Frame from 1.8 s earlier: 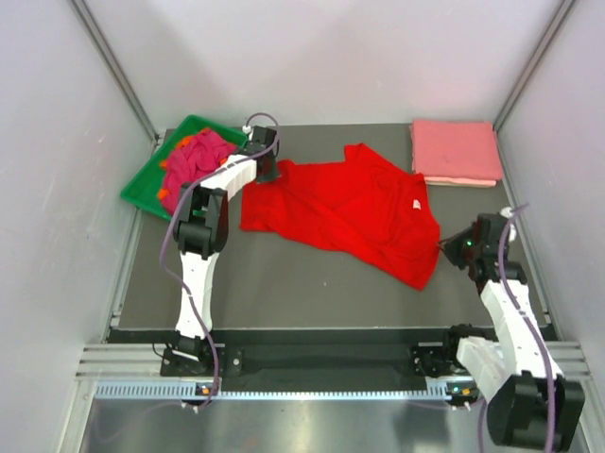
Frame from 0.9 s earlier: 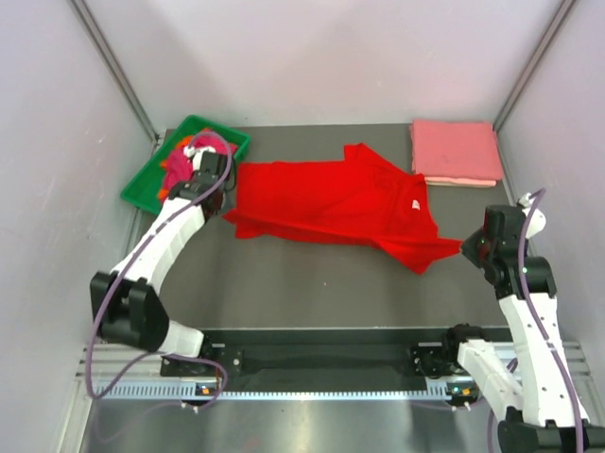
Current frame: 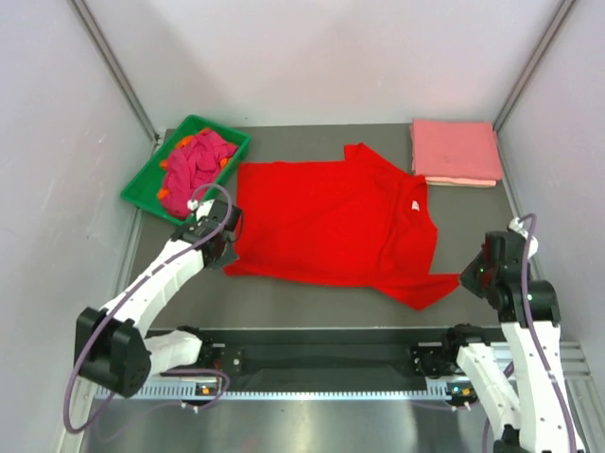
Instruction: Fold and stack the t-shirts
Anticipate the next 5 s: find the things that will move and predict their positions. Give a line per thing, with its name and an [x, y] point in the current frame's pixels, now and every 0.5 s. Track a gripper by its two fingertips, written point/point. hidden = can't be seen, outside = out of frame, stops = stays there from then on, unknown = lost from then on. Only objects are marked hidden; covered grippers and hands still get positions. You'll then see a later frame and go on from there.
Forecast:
red t-shirt: [342, 225] [340, 217] [339, 215] [338, 212] [337, 209] stops
robot's left gripper: [223, 262]/[223, 262] [228, 234]/[228, 234] [233, 227]/[233, 227] [234, 225]/[234, 225] [234, 227]/[234, 227] [234, 226]/[234, 226] [231, 223]/[231, 223] [229, 223]/[229, 223] [225, 213]/[236, 208] [229, 228]/[246, 223] [221, 244]/[235, 235]
robot's right gripper: [466, 276]/[466, 276] [454, 247]/[454, 247] [444, 214]/[444, 214] [433, 198]/[433, 198] [429, 181]/[429, 181] [429, 177]/[429, 177] [429, 180]/[429, 180] [436, 188]/[436, 188] [428, 184]/[433, 183] [417, 243]/[427, 246] [427, 259]/[435, 265]

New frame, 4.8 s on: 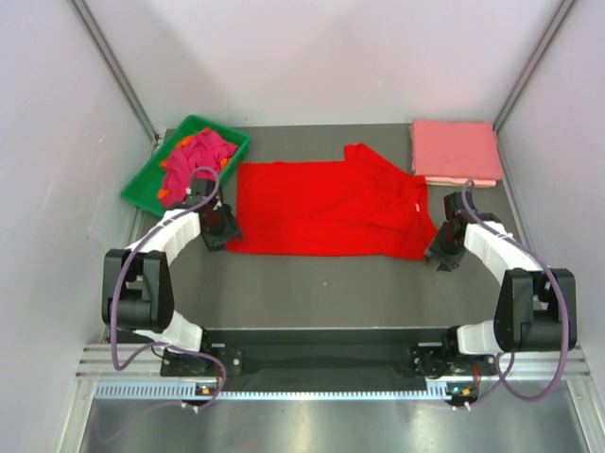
red t-shirt: [336, 207] [336, 207] [336, 207] [336, 207] [336, 207] [338, 208] [342, 201] [351, 193] [368, 198] [382, 157] [395, 108]
robot's left gripper: [227, 247]/[241, 239] [224, 243]/[236, 234] [224, 246]/[234, 238] [222, 245]/[233, 236] [232, 249]/[239, 243] [234, 249]/[234, 249] [226, 242]/[226, 242] [204, 157]/[204, 157] [193, 128]/[193, 128] [216, 92]/[216, 92] [214, 71]/[214, 71]
robot's right gripper: [429, 262]/[438, 267] [424, 257]/[432, 262] [427, 254]/[429, 255] [428, 256]/[428, 256] [428, 257]/[428, 257] [442, 261]/[442, 261] [452, 259]/[452, 259] [508, 169]/[508, 169] [551, 157]/[551, 157] [503, 81]/[503, 81] [534, 35]/[534, 35]

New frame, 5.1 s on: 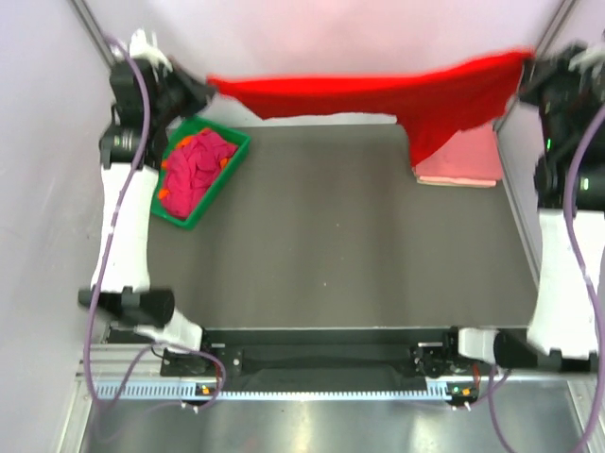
red t-shirt: [397, 101] [370, 167] [343, 232] [341, 240] [340, 246] [338, 252] stops
robot's left gripper: [215, 87]/[215, 87] [212, 227]/[212, 227] [210, 263]/[210, 263] [210, 272]/[210, 272] [210, 278]/[211, 278] [187, 274]/[197, 261] [241, 205]/[247, 200] [258, 191]/[262, 189] [249, 182]/[252, 181] [248, 169]/[252, 167] [266, 183]/[270, 182]
robot's right gripper: [531, 56]/[531, 56] [463, 250]/[463, 250] [453, 285]/[453, 285] [457, 290]/[457, 290] [460, 290]/[466, 295] [458, 273]/[466, 278] [415, 217]/[421, 220] [388, 168]/[393, 170] [383, 170]/[389, 172] [374, 155]/[379, 157] [380, 144]/[387, 146]

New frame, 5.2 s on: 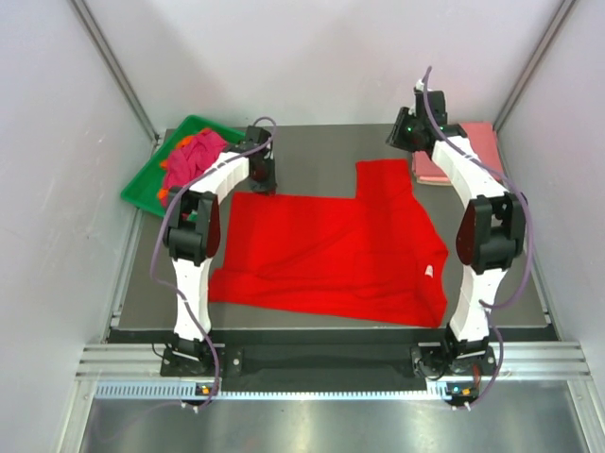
red t-shirt: [338, 252] [338, 252] [338, 252] [338, 252] [338, 252] [338, 252] [338, 252] [340, 243] stops
robot's left gripper: [269, 194]/[273, 194] [263, 193]/[267, 193] [257, 181]/[261, 181] [253, 182]/[261, 182] [252, 195]/[262, 195] [273, 210]/[282, 210] [271, 206]/[280, 207] [272, 200]/[281, 200] [267, 195]/[276, 196] [283, 219]/[293, 220] [282, 227]/[292, 227]
robot's right gripper: [386, 143]/[392, 145] [386, 183]/[391, 184] [383, 168]/[388, 168] [380, 165]/[386, 166] [398, 169]/[406, 170] [434, 224]/[443, 226] [430, 224]/[435, 225] [433, 210]/[433, 210] [438, 203]/[445, 205] [433, 260]/[441, 266] [422, 272]/[430, 279]

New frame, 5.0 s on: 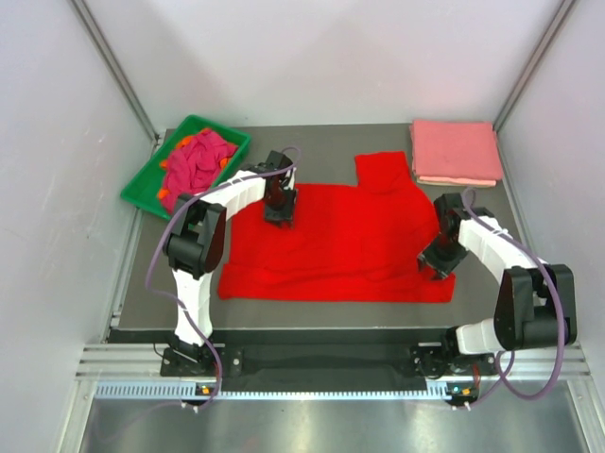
robot's left gripper: [282, 227]/[292, 227] [281, 226]/[290, 227] [278, 225]/[288, 226] [274, 223]/[284, 224] [270, 221]/[281, 221] [261, 216]/[271, 216] [258, 214]/[268, 214] [270, 207]/[279, 206] [339, 231]/[346, 231] [356, 242]/[364, 242] [363, 238]/[370, 238]
robot's right gripper: [422, 272]/[430, 279] [430, 285]/[430, 285] [439, 295]/[439, 295] [432, 305]/[434, 307] [432, 293]/[438, 298] [420, 270]/[424, 272] [426, 275]/[429, 277] [416, 228]/[425, 230] [414, 235]/[421, 235] stops

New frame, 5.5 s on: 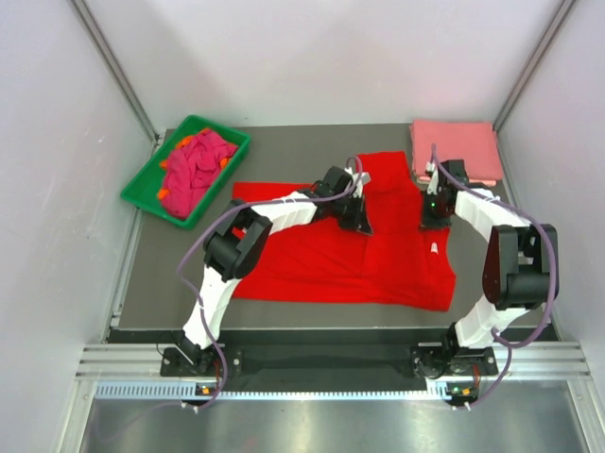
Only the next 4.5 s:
robot's left gripper: [372, 234]/[372, 234] [377, 221]/[377, 221] [378, 219]/[378, 219] [303, 212]/[308, 213] [249, 254]/[260, 256] [229, 260]/[244, 263] [232, 266]/[243, 268] [236, 266]/[236, 266] [236, 262]/[236, 262] [234, 257]/[234, 257]
robot's right gripper: [421, 229]/[421, 229] [427, 219]/[427, 219] [434, 213]/[434, 213] [427, 212]/[427, 212] [425, 212]/[425, 212] [423, 213]/[423, 213] [423, 212]/[423, 212] [424, 209]/[424, 209] [431, 201]/[431, 201] [438, 198]/[438, 198]

